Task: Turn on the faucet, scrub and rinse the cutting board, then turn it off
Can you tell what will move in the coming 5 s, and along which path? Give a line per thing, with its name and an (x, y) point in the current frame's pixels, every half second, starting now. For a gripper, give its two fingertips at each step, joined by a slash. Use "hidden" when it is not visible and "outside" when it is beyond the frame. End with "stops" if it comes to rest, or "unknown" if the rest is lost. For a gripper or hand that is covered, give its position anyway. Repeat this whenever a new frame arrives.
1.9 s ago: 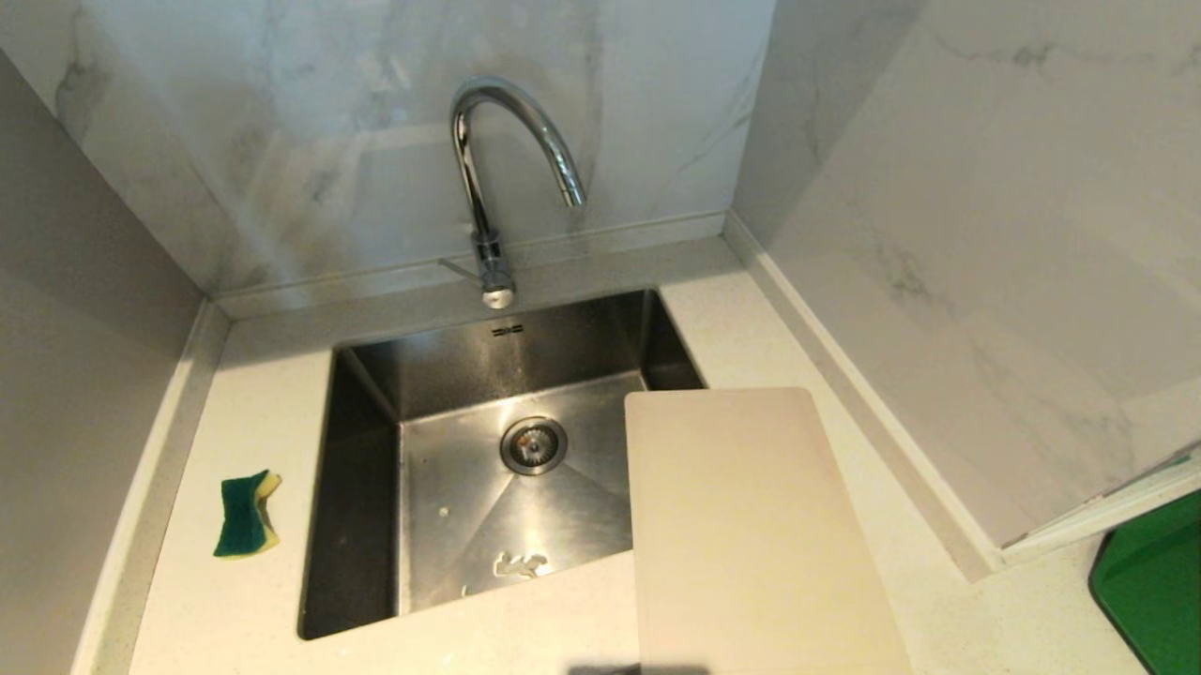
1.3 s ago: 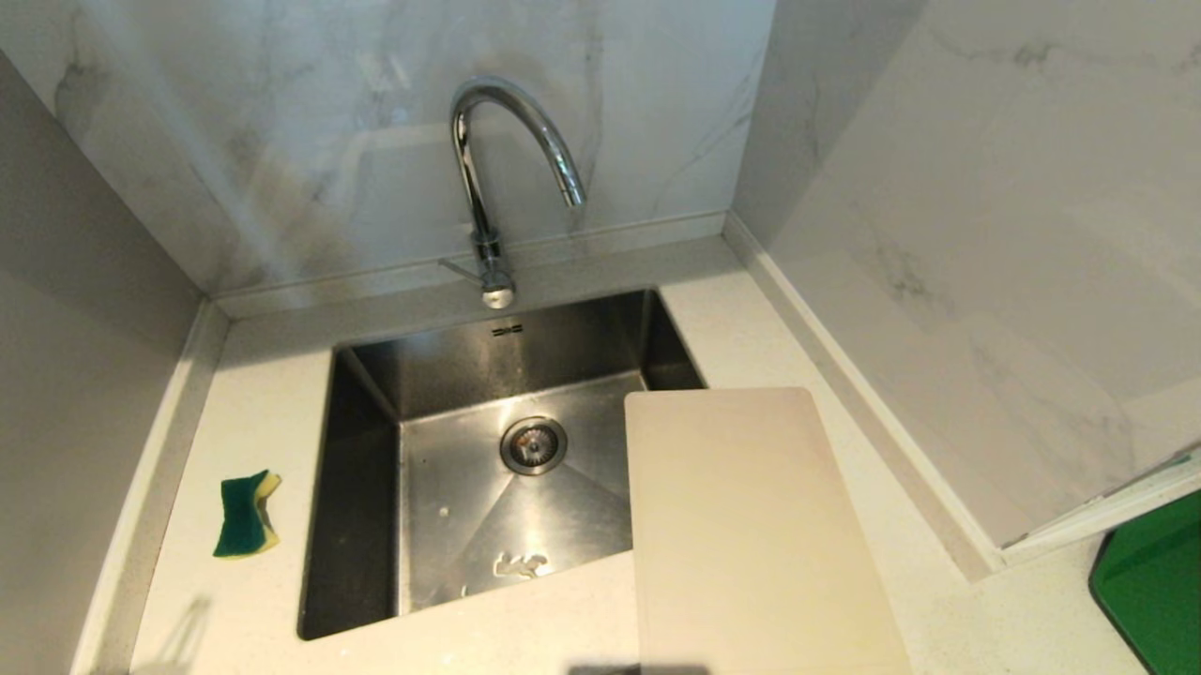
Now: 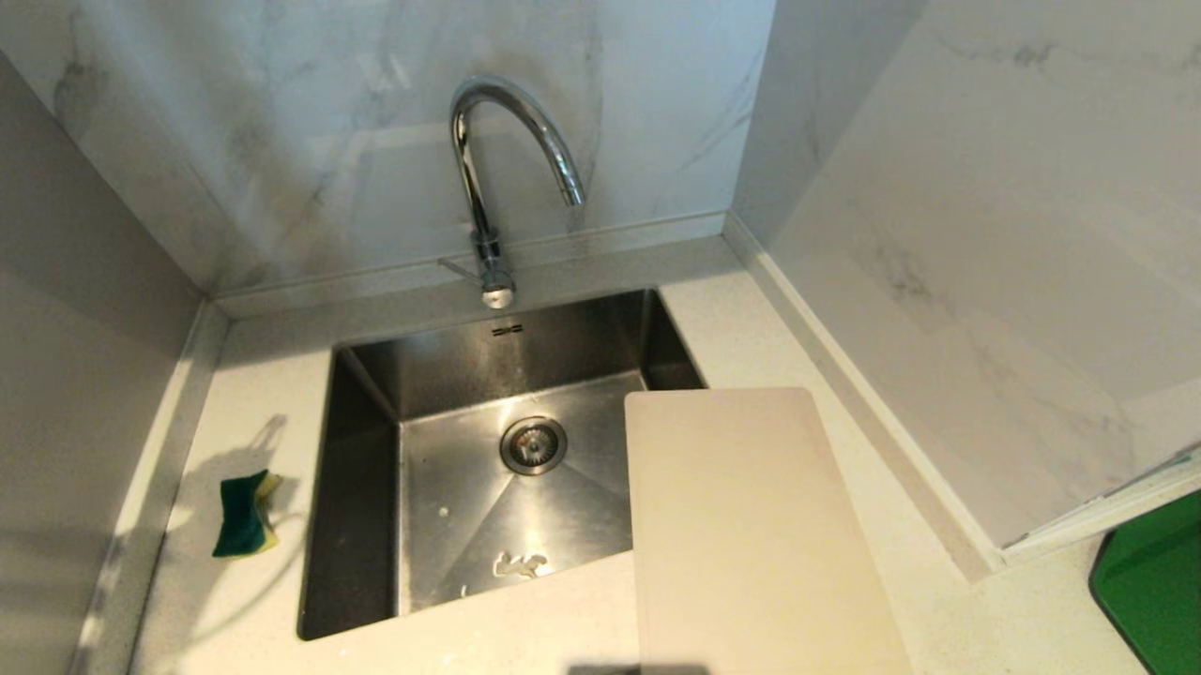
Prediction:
robot's left gripper: outside (93, 54)/(95, 54) (273, 138)/(274, 138) (346, 196)/(348, 196) (391, 235)/(393, 235) (412, 251)/(414, 251) (411, 262)/(413, 261) (436, 269)/(437, 268) (426, 268)/(451, 261) (421, 273)/(477, 249) (402, 282)/(467, 243)

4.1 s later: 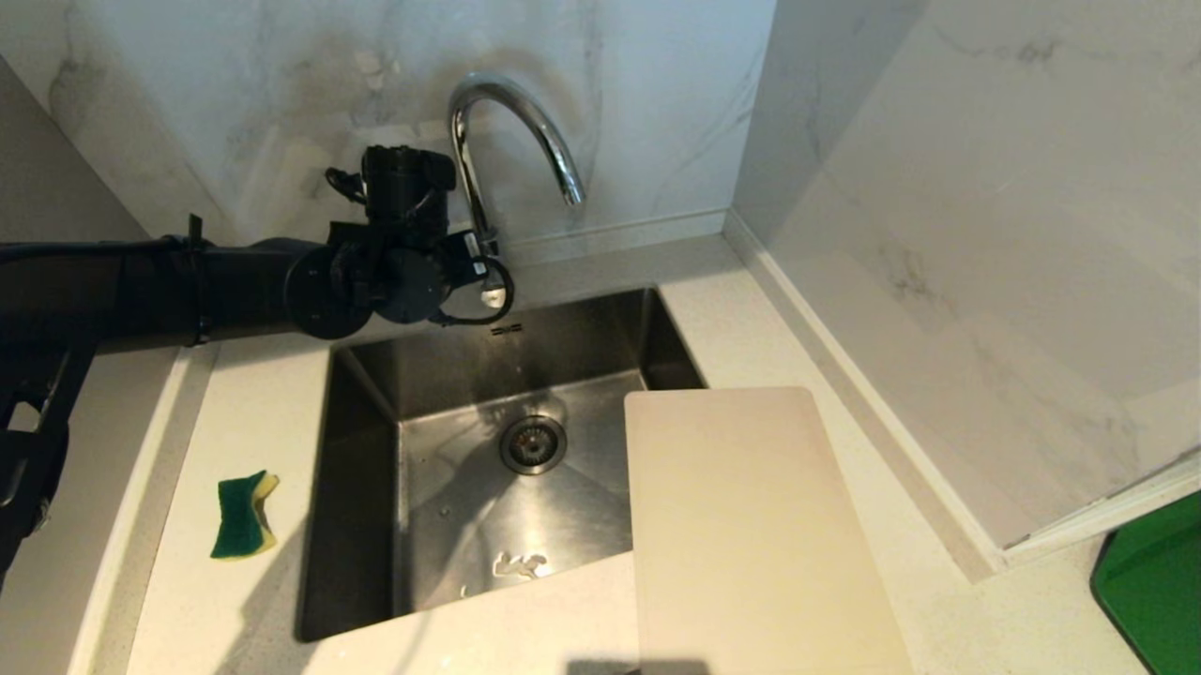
robot's left gripper: (421, 265)/(458, 254) (417, 274)/(478, 245) (409, 293)/(473, 252) (420, 311)/(484, 267) (416, 316)/(479, 271) (403, 312)/(466, 269) (401, 315)/(464, 273) (408, 315)/(473, 274) (405, 306)/(469, 263) (406, 300)/(465, 249) (413, 318)/(470, 269)

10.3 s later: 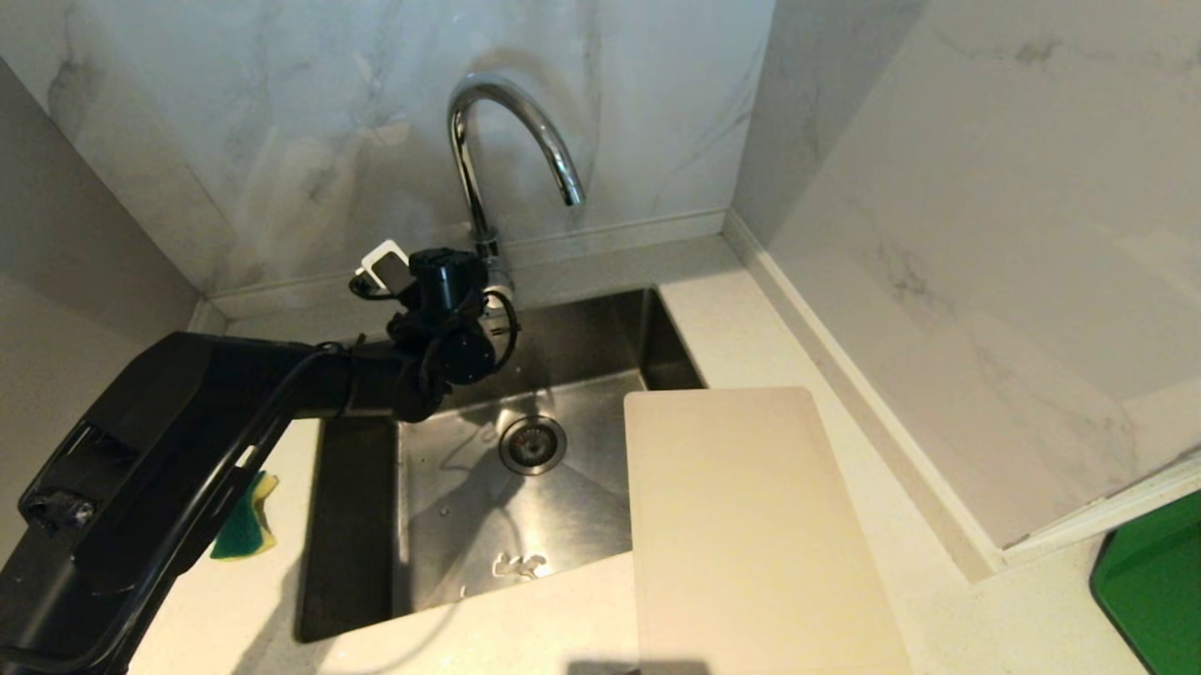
robot's left gripper: (392, 322)/(450, 274) (404, 343)/(460, 293) (407, 342)/(464, 292) (405, 320)/(463, 267) (367, 268)/(432, 211) (253, 219)/(345, 169) (186, 220)/(246, 205) (177, 334)/(180, 334) (183, 462)/(185, 462) (182, 490)/(185, 489) (182, 522)/(184, 521)

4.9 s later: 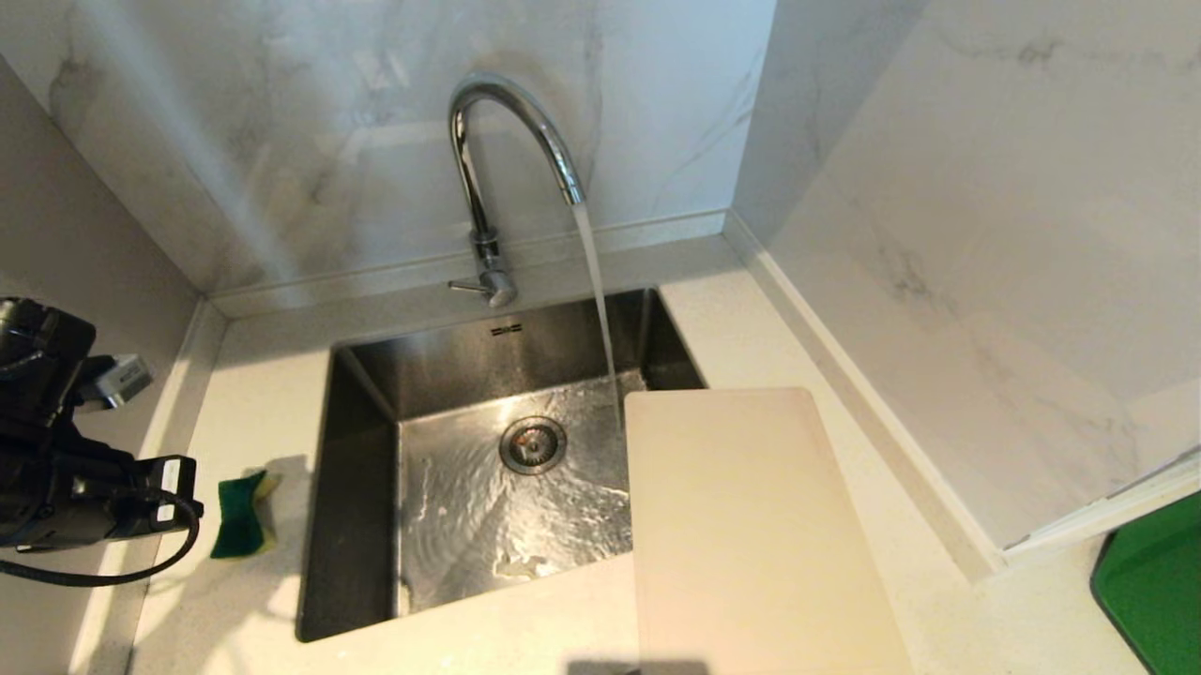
green and yellow sponge: (246, 514) (246, 514) (246, 514) (246, 514) (246, 514) (246, 514) (246, 514) (241, 505) (215, 462) (190, 419) hidden
robot's left gripper: (188, 515)/(190, 515) (186, 524)/(188, 523) (218, 514)/(220, 514) (233, 509)/(235, 508) (221, 511)/(239, 506) (206, 516)/(275, 495) (194, 521)/(278, 489) (207, 522)/(257, 501) (241, 507)/(242, 506) (205, 458)/(207, 457) (73, 293)/(75, 292)

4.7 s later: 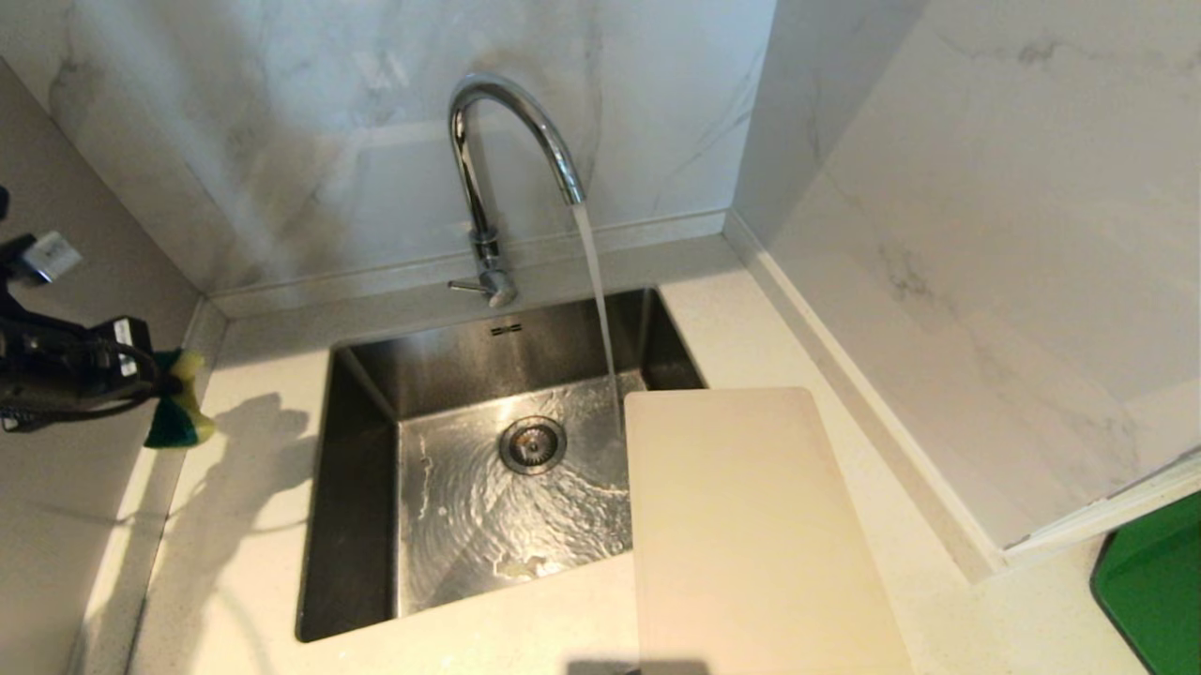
robot's left gripper: (169, 393)/(170, 392) outside outside outside outside outside outside outside stops

